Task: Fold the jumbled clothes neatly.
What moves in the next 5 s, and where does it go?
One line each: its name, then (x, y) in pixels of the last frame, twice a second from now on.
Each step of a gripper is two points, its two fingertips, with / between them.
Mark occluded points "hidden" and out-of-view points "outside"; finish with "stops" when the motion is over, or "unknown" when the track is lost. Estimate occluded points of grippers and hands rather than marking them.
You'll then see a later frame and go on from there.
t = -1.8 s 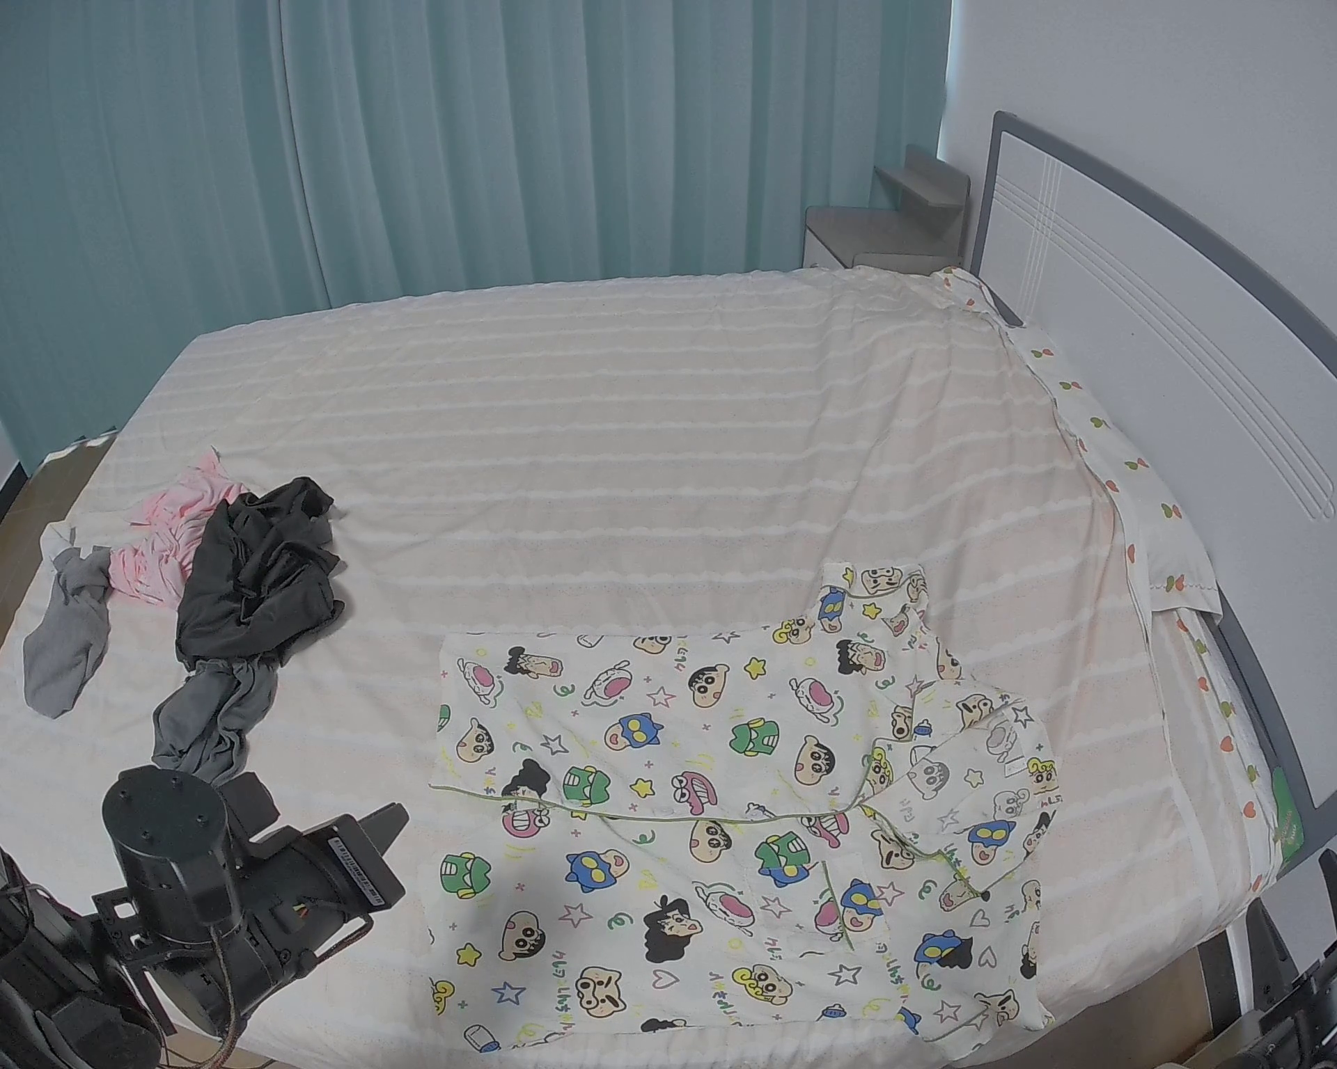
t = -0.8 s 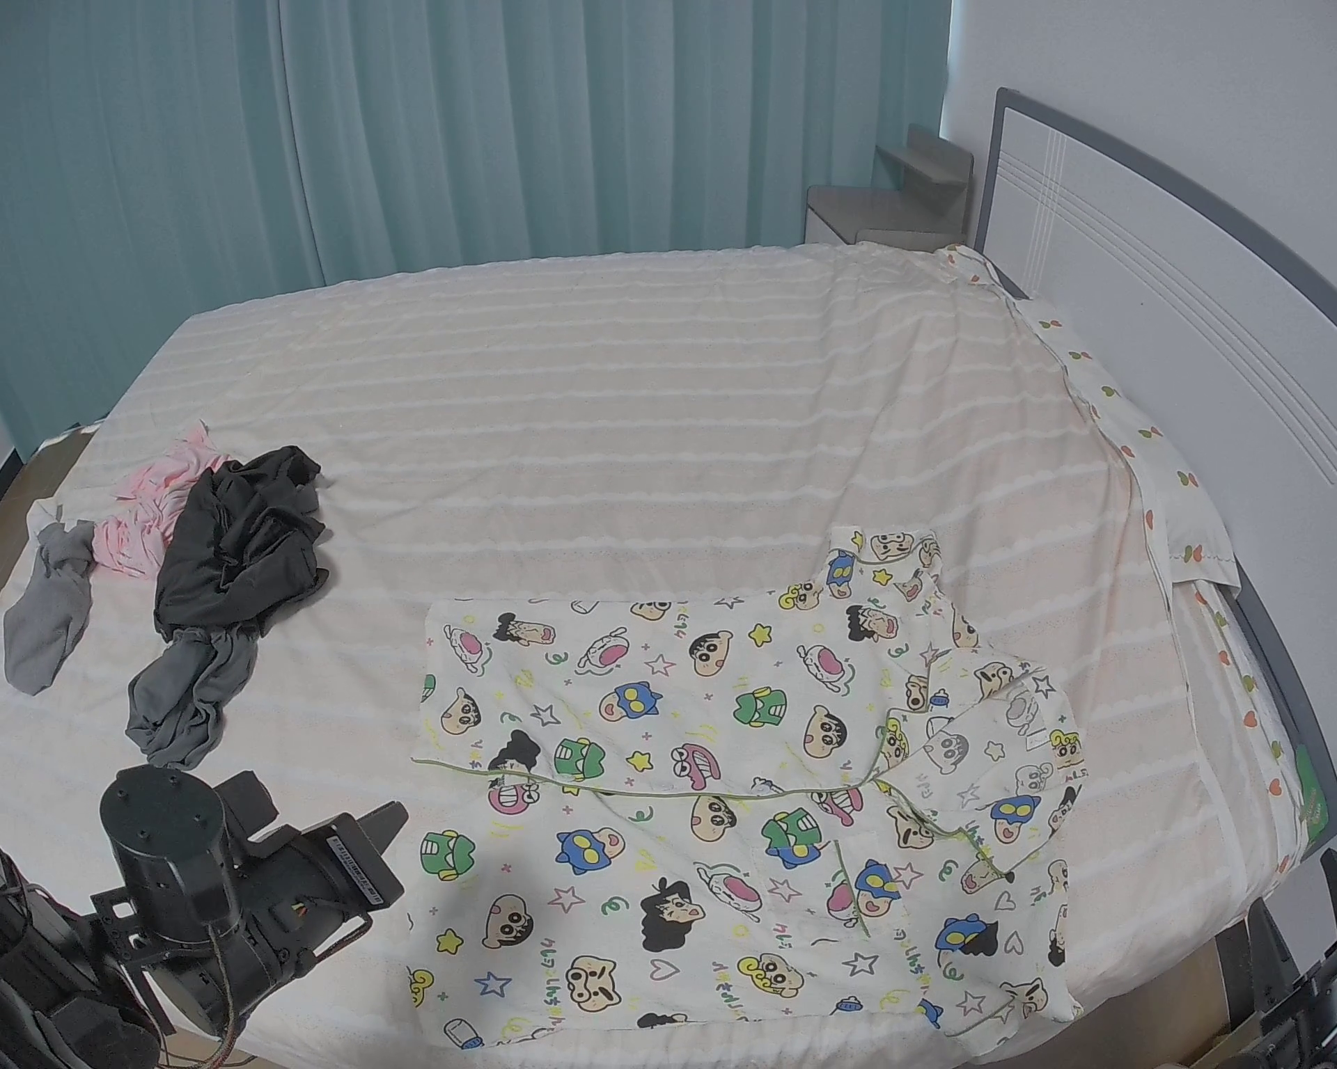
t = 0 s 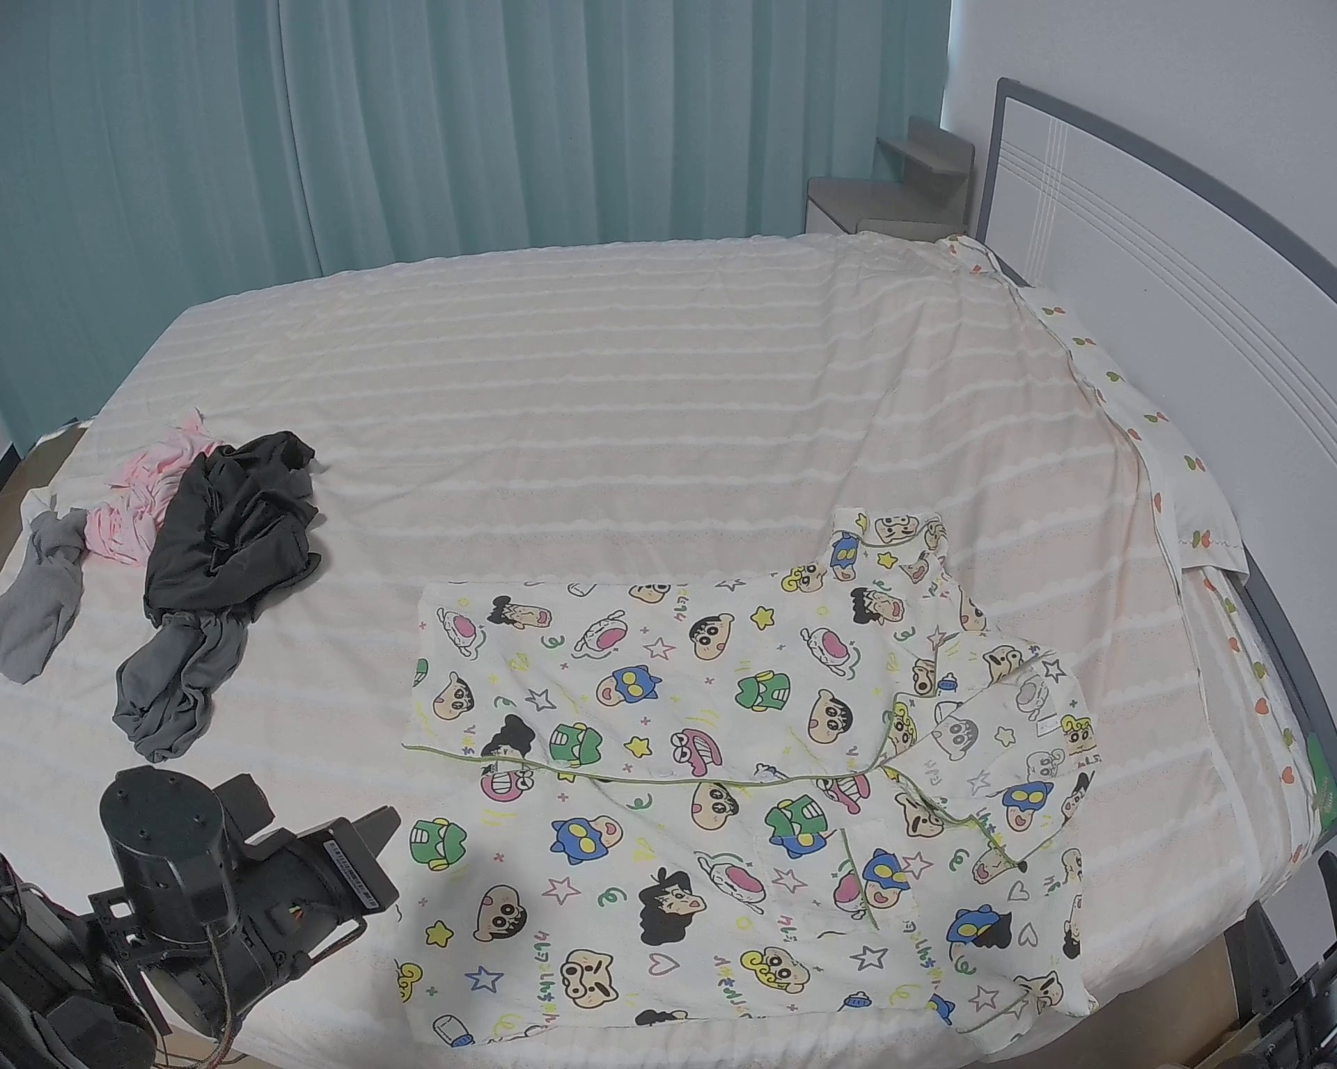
white cartoon-print pajama shirt: (752, 785) (752, 785) (752, 785) (752, 785) (752, 785) (752, 785) (750, 724) (748, 683) stops
robot's left gripper: (384, 813)/(388, 812) (382, 943)/(387, 942) (338, 993)/(386, 991) (357, 953)/(454, 941) (402, 988)/(503, 982) (410, 1012)/(513, 1003) (403, 1019)/(507, 1009) (432, 951)/(522, 914) (421, 923)/(503, 877) (435, 892)/(512, 841) (429, 894)/(511, 850)
robot's right gripper: (1261, 894)/(1327, 848) (1281, 834)/(1312, 814) (1145, 827)/(1177, 836) (1120, 831)/(1158, 854) (1116, 827)/(1154, 851) (1113, 832)/(1152, 856) (1109, 847)/(1151, 865) (1107, 856)/(1150, 871) (1079, 882)/(1130, 887) (1066, 903)/(1116, 904) (1068, 902)/(1118, 903)

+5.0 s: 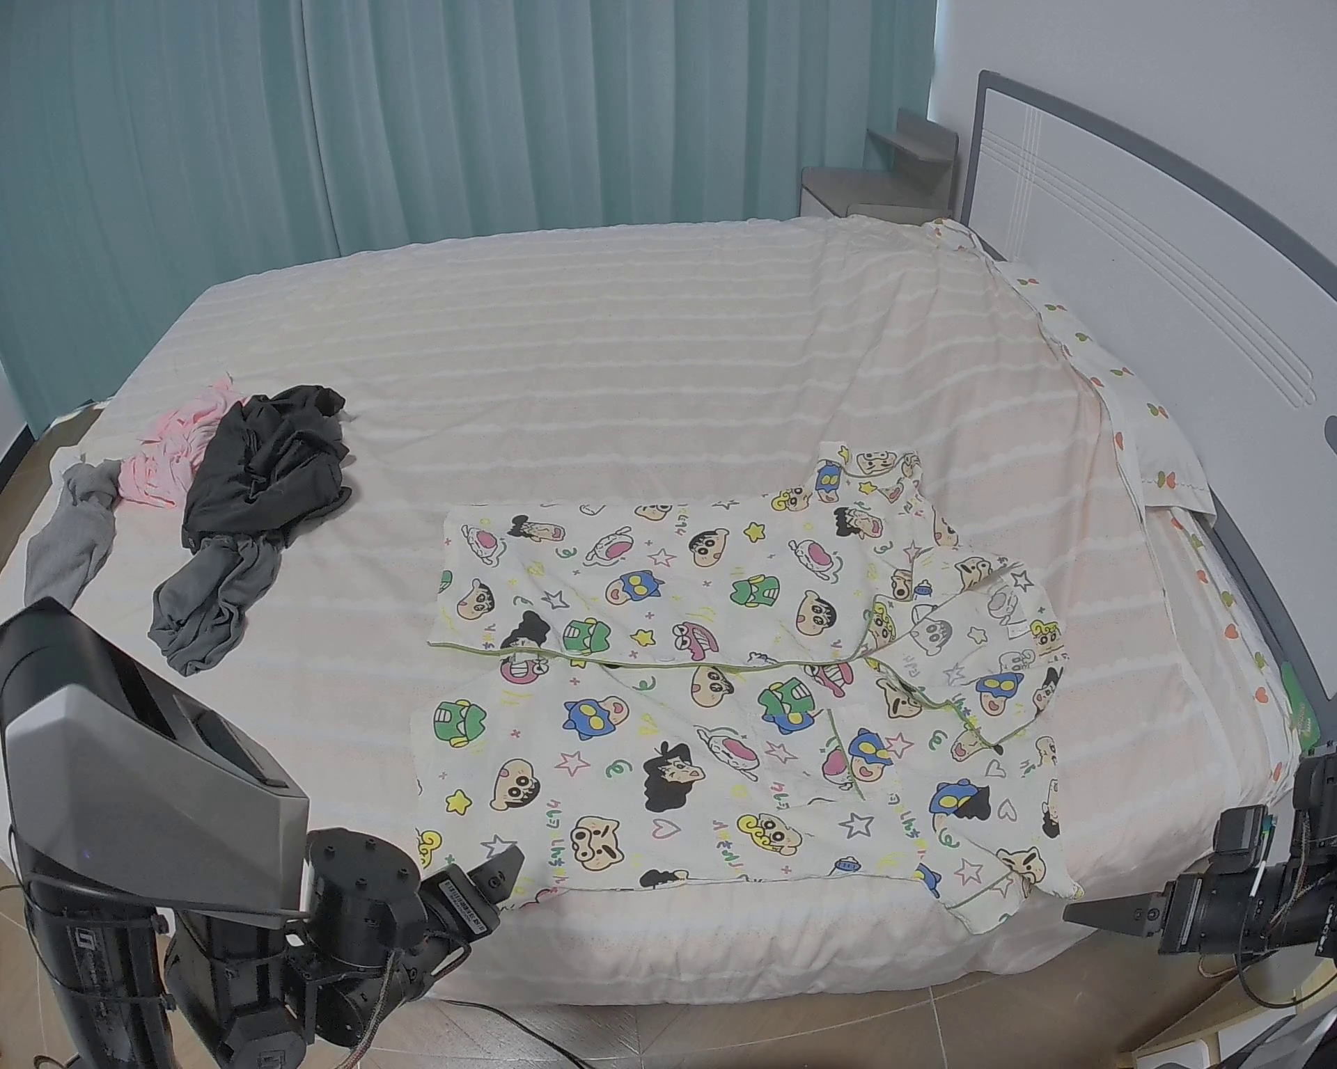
robot's left gripper: (429, 894)/(511, 850) (433, 874)/(507, 835) (457, 860)/(460, 858) (423, 871)/(427, 869) stops
robot's right gripper: (1068, 902)/(1118, 903) (1068, 900)/(1118, 903) (1064, 828)/(1114, 843) (1038, 725)/(1086, 756) (1019, 742)/(1034, 756) (1056, 726)/(1058, 728) (1063, 708)/(1072, 717) (1070, 756)/(1111, 770) (1045, 825)/(1078, 813) (1015, 851)/(1047, 825) (1013, 850)/(1017, 846)

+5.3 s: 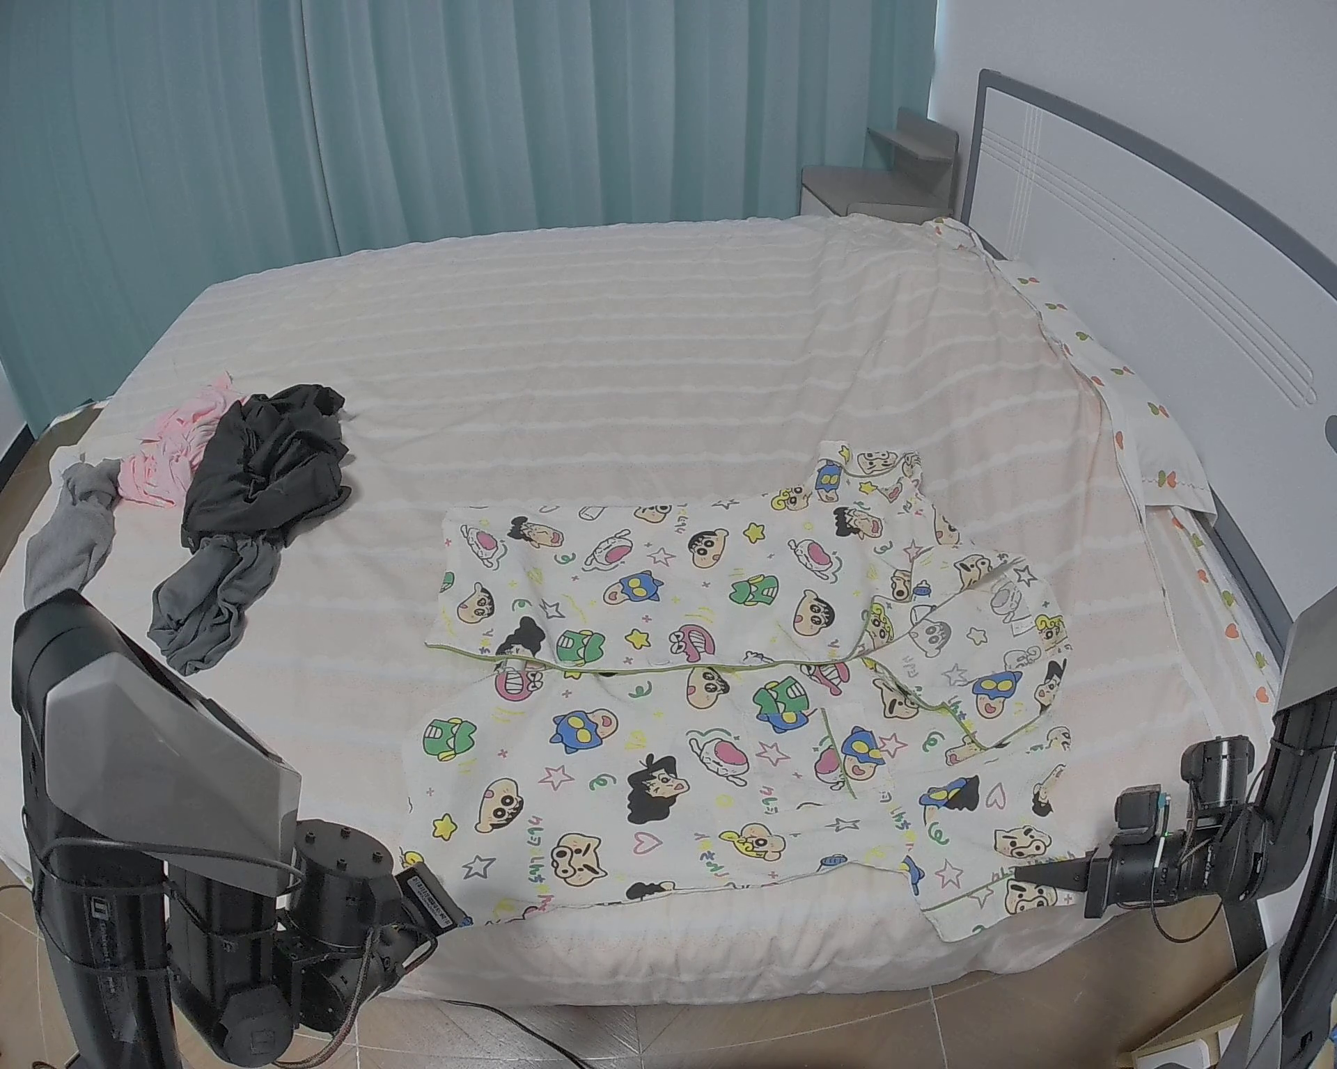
white cartoon-print pajama shirt: (744, 685) (746, 687) (744, 697) (746, 713) (745, 735) (745, 744) (748, 726) (750, 709) (749, 694) (748, 679) (748, 676)
robot's left gripper: (426, 880)/(429, 878) (425, 877)/(429, 875) (418, 898)/(421, 896) (417, 911)/(420, 909) (420, 955)/(424, 953) (415, 970)/(419, 968) (439, 875)/(443, 873) (427, 777)/(431, 775) (429, 709)/(432, 705) (439, 689)/(443, 686) (445, 686)/(472, 662)
robot's right gripper: (1017, 868)/(1019, 866) (1031, 893)/(1032, 891) (1033, 918)/(1034, 916) (1041, 942)/(1043, 940) (1048, 974)/(1049, 973) (1061, 978)/(1062, 977) (1085, 904)/(1086, 902) (1094, 829)/(1094, 828) (1086, 749)/(1086, 750) (1061, 721)/(1061, 721) (1042, 712)/(1042, 712)

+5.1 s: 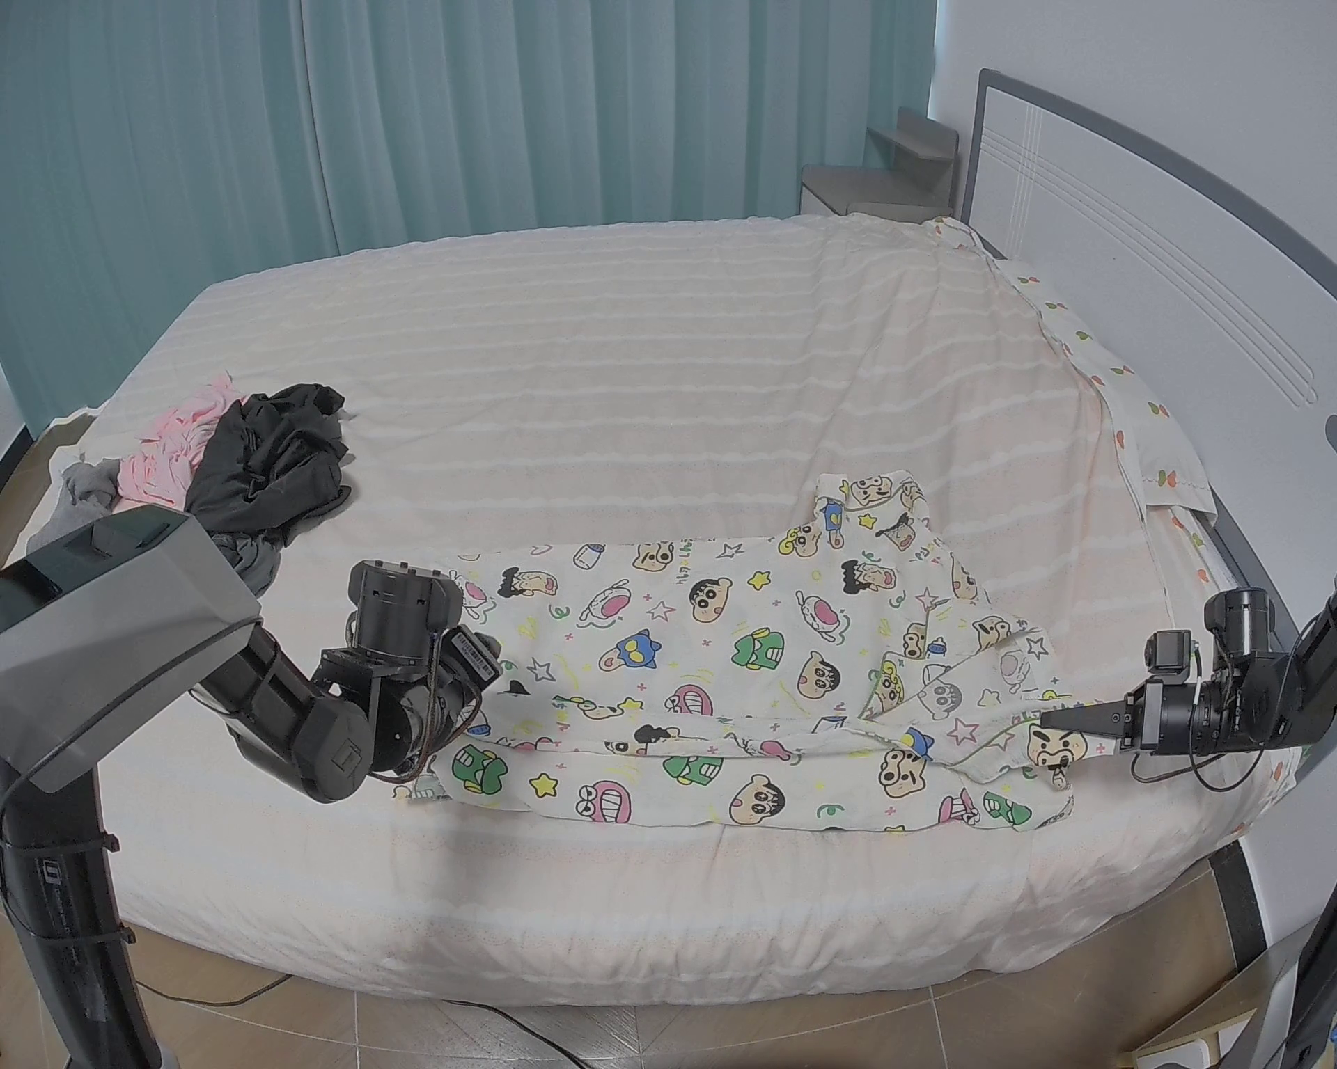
robot's left gripper: (432, 693)/(487, 642) (397, 674)/(466, 602) (359, 727)/(424, 654) (393, 757)/(457, 685) (480, 701)/(561, 627) (522, 735)/(603, 667) (505, 746)/(588, 678) (499, 754)/(580, 687) (470, 688)/(541, 614) (422, 625)/(486, 548) (388, 671)/(475, 648)
robot's right gripper: (1041, 713)/(1041, 714) (1038, 717)/(1038, 717) (1046, 717)/(1046, 721) (1136, 675)/(1132, 700) (1136, 712)/(1129, 741) (1126, 746)/(1119, 770) (1123, 752)/(1115, 778) (1121, 756)/(1114, 782) (1117, 766)/(1111, 787) (1113, 775)/(1108, 793) (1112, 779)/(1107, 796)

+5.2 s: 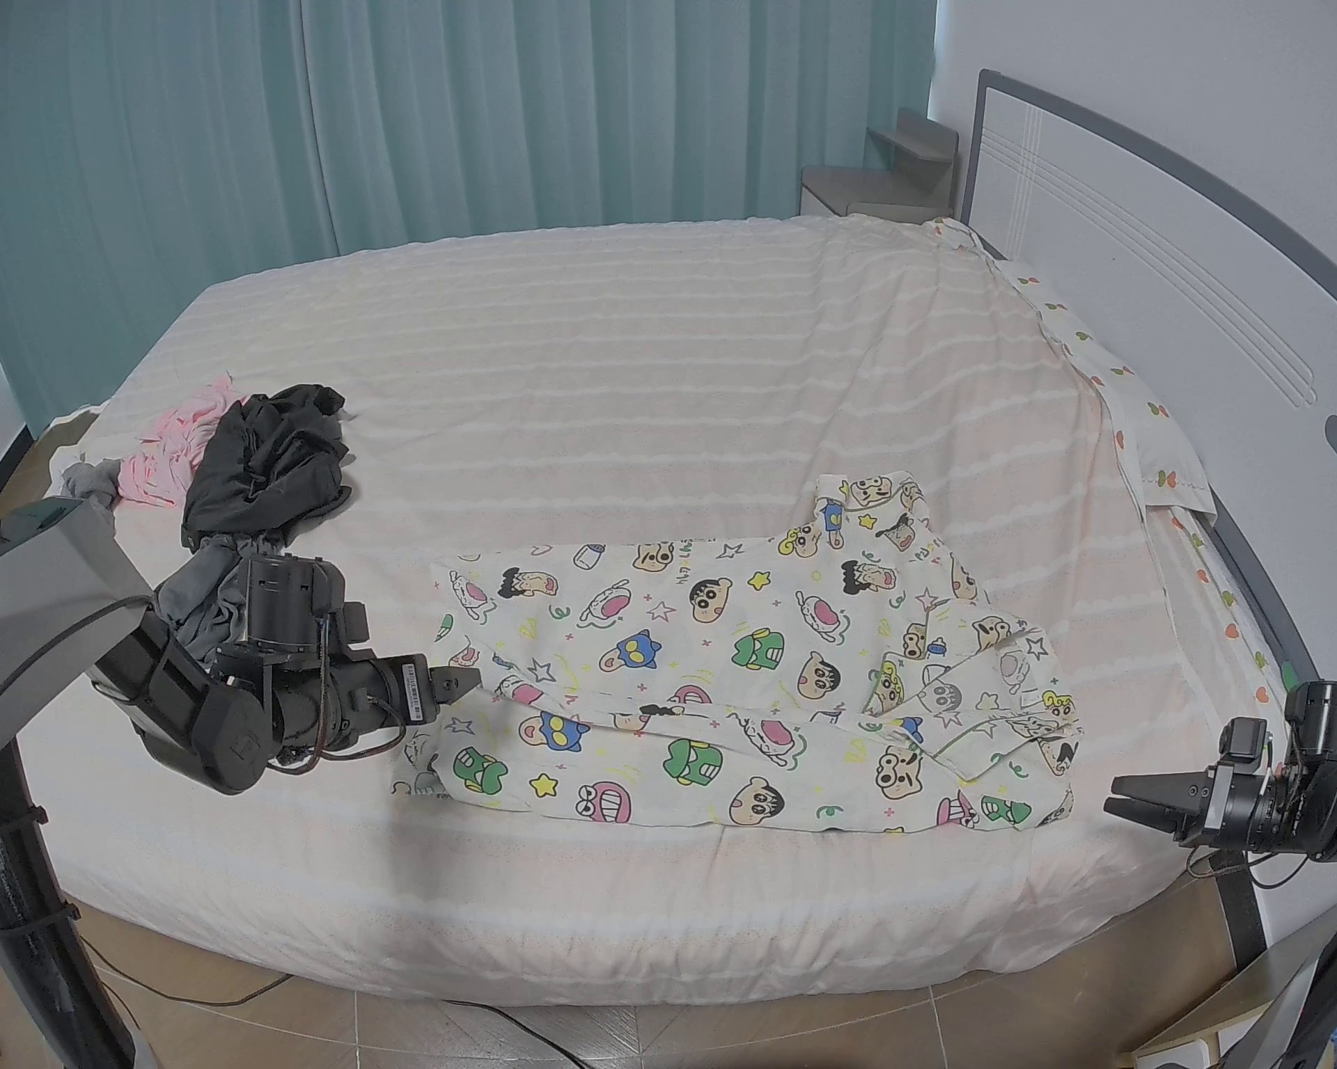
robot's left gripper: (384, 679)/(472, 670) (437, 673)/(526, 675) (441, 679)/(528, 686) (430, 679)/(515, 694) (444, 688)/(516, 701) (460, 708)/(464, 709) (447, 724)/(451, 725) (430, 738)/(434, 739) (394, 741)/(466, 745) (388, 714)/(454, 668) (365, 732)/(407, 657)
robot's right gripper: (1112, 780)/(1107, 797) (1112, 782)/(1107, 799) (1111, 784)/(1107, 801) (1111, 784)/(1107, 801) (1111, 784)/(1107, 799) (1111, 785)/(1106, 800) (1109, 786)/(1105, 801) (1109, 787)/(1105, 802) (1110, 785)/(1106, 800) (1111, 745)/(1098, 788) (1040, 688)/(1067, 756)

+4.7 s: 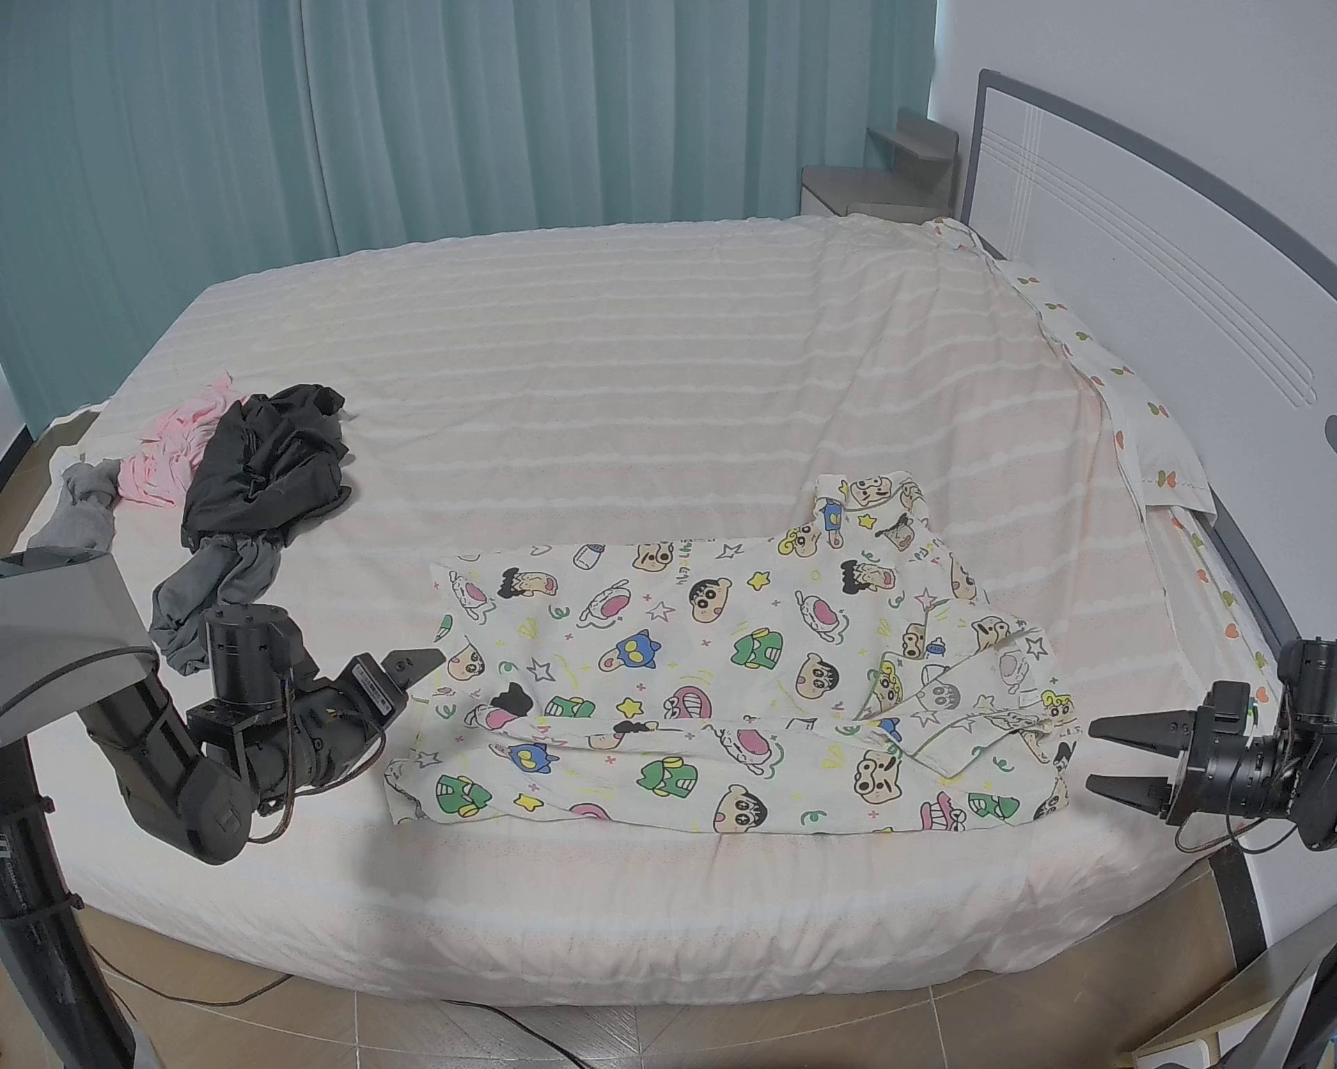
robot's left gripper: (380, 716)/(435, 654) (357, 727)/(388, 648) (385, 806)/(408, 730) (384, 820)/(406, 745) (385, 823)/(408, 748) stops
robot's right gripper: (1091, 723)/(1089, 773) (989, 656)/(1025, 733) (948, 649)/(983, 733) (967, 661)/(1004, 745) (955, 663)/(983, 725) (970, 702)/(972, 706) (984, 649)/(986, 652) (998, 676)/(1000, 679) (990, 747)/(993, 750) (969, 783)/(972, 788) (949, 776)/(1004, 841)

